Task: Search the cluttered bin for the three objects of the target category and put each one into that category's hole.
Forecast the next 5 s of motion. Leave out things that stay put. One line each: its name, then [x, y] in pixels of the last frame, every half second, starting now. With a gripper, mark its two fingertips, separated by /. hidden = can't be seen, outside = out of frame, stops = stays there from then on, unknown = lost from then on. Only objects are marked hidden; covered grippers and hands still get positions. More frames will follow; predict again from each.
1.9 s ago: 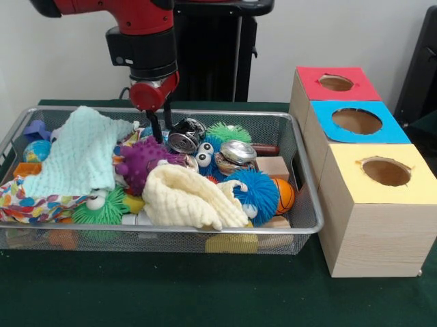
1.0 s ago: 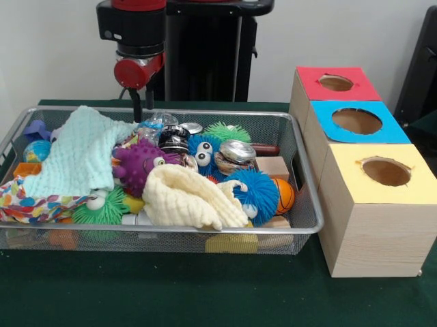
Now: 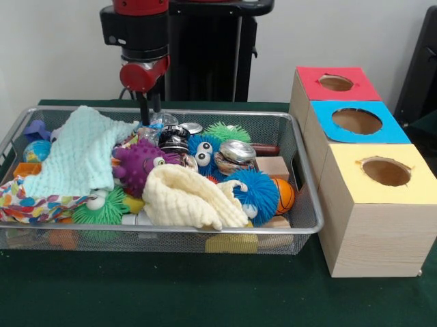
gripper: [159, 113]/[152, 123] [189, 111]/[185, 121] [210, 101]/[209, 110] [207, 98]/[213, 107] [193, 100]/[207, 107] [164, 99]/[181, 105] [153, 107]/[173, 111] [155, 113]/[176, 115] [147, 116]/[169, 118] [149, 119]/[170, 121] [158, 121]/[172, 123]

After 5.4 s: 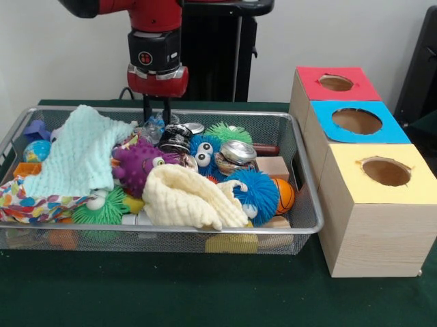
crushed clear plastic bottle: [154, 128] [155, 119] [164, 105] [214, 95] [274, 87] [331, 76] [374, 76] [409, 72] [411, 76] [384, 92] [364, 104]
gripper: [157, 122]/[166, 123] [156, 113]/[166, 114] [162, 94]/[172, 96] [205, 87]/[215, 88] [273, 76]/[284, 76] [326, 67]/[338, 67] [370, 66]/[382, 65] [404, 64]/[418, 61] [403, 70]/[418, 67] [368, 89]/[382, 85] [353, 97]/[366, 95]

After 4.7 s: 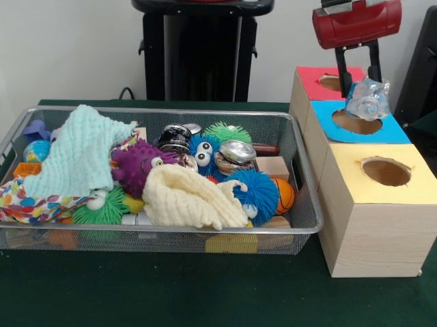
crushed clear plastic bottle: [367, 99] [362, 106] [360, 121] [362, 127] [371, 126] [375, 125] [375, 125] [369, 126] [348, 128] [339, 127] [350, 122]
gripper: [360, 93]/[374, 90] [354, 100]/[367, 97] [350, 115]/[362, 112] [353, 123]/[365, 119] [363, 121]/[375, 118] [366, 120]/[377, 117] [366, 120]/[377, 117] [360, 121]/[372, 118] [342, 123]/[354, 120] [331, 122]/[343, 119] [344, 117]/[356, 114]

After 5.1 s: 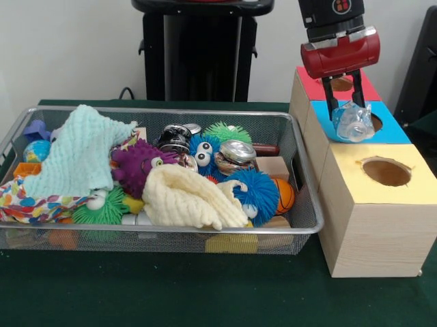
crushed clear plastic bottle: [353, 121] [366, 119] [361, 122] [360, 121] [353, 117] [364, 125] hidden hidden hidden hidden hidden
gripper: [347, 115]/[359, 112] [359, 113]/[370, 110] [351, 117]/[362, 114] [344, 118]/[368, 112] [327, 104]/[352, 99] [325, 94]/[351, 88] [339, 89]/[365, 83] [325, 82]/[352, 79] [328, 71]/[354, 73] [317, 77]/[332, 84] [318, 64]/[329, 72]

